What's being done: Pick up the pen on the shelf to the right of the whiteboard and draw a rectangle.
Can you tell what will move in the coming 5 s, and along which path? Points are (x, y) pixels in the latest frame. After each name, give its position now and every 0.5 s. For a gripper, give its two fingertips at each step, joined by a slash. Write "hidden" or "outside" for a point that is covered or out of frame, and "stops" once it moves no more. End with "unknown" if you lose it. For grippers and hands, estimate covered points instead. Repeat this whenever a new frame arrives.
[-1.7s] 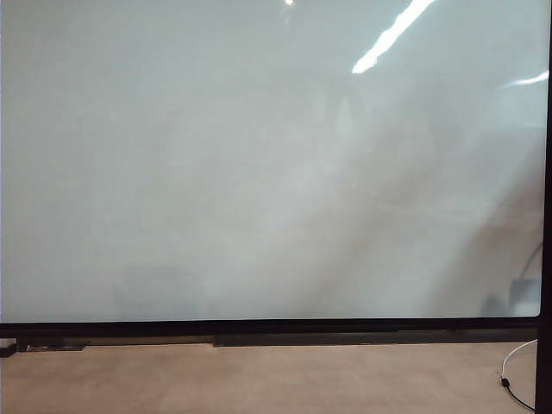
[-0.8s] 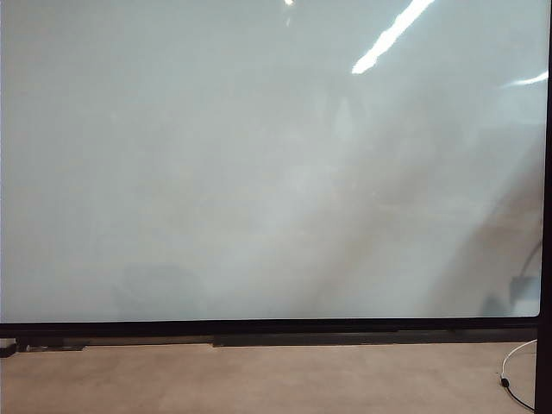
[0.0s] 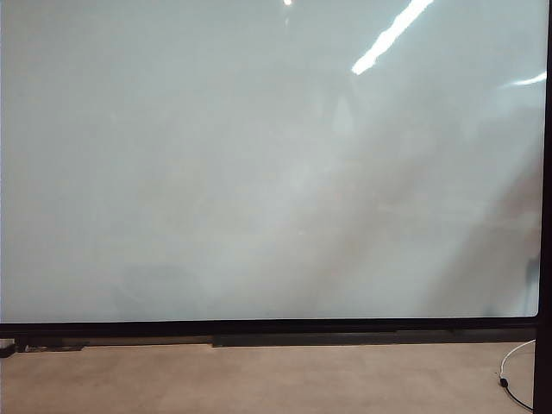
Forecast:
white marker pen with black tip: hidden hidden hidden hidden hidden (494, 106) (466, 121) (416, 151) (381, 178) (374, 183) (369, 185)
robot's right gripper: outside outside outside outside outside (548, 85)/outside (488, 109)/(493, 106) (432, 145)/(436, 142) (396, 161)/(399, 158) (391, 171)/(393, 167) (383, 168)/(386, 165)

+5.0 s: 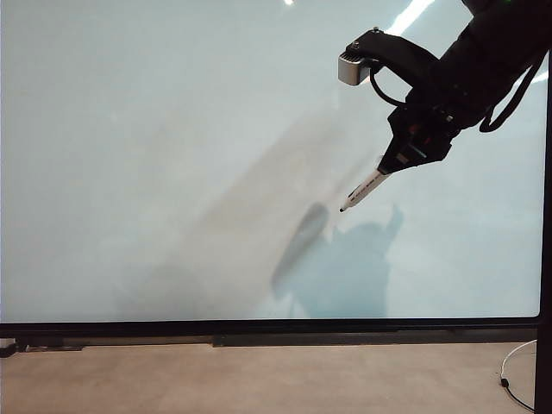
white marker pen with black tip: (369, 185) (371, 179) (368, 175) (369, 170) (370, 161) (372, 148) (375, 134) (376, 122) (377, 112) (370, 103) (384, 96)
robot's right gripper: (383, 168)/(385, 165) (385, 162)/(388, 159) (381, 163)/(383, 160) (381, 161)/(384, 158) (383, 145)/(386, 142) (386, 130)/(389, 127) (387, 119)/(390, 116) (389, 108)/(392, 105) (391, 95)/(394, 92) (380, 82)/(384, 80) (400, 78)/(406, 78)

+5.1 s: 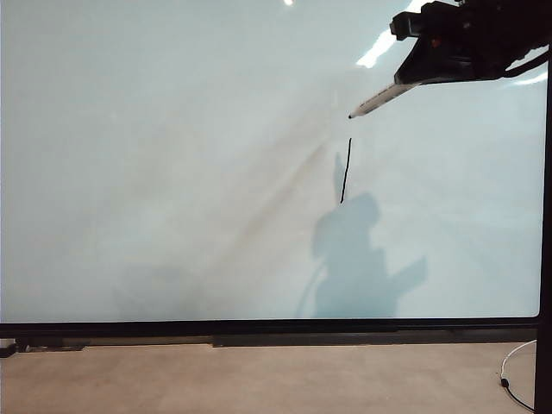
white marker pen with black tip: (387, 95) (396, 121) (392, 122) (389, 118) (392, 122) (407, 118) (419, 120) (438, 117) (458, 110) (470, 106) (464, 111)
robot's right gripper: (403, 79)/(408, 79) (413, 105)/(417, 107) (410, 111)/(414, 112) (407, 108)/(411, 109) (412, 111)/(416, 112) (429, 106)/(433, 107) (443, 108)/(447, 109) (464, 100)/(468, 100) (478, 93)/(482, 93) (494, 89)/(498, 89) (502, 84)/(506, 85)

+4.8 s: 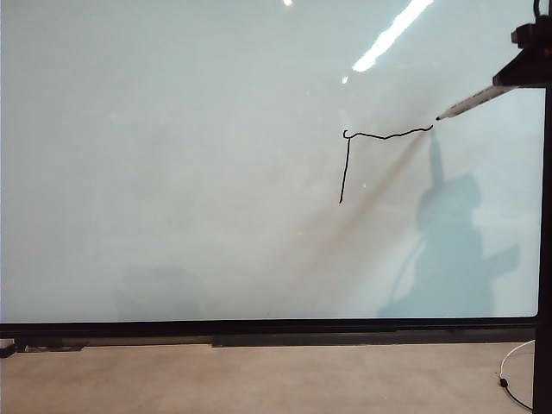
white marker pen with black tip: (480, 98) (438, 132) (410, 156) (392, 171) (386, 177) (386, 177) (386, 179) (393, 177) (407, 175) (427, 177) (445, 176)
robot's right gripper: (500, 80)/(505, 80) (472, 105)/(477, 106) (421, 153)/(426, 154) (405, 167)/(409, 168) (400, 166)/(404, 167) (403, 166)/(407, 168) (401, 168)/(405, 169) (406, 166)/(411, 167) (421, 164)/(426, 165) (445, 163)/(450, 164) (465, 160)/(470, 161)

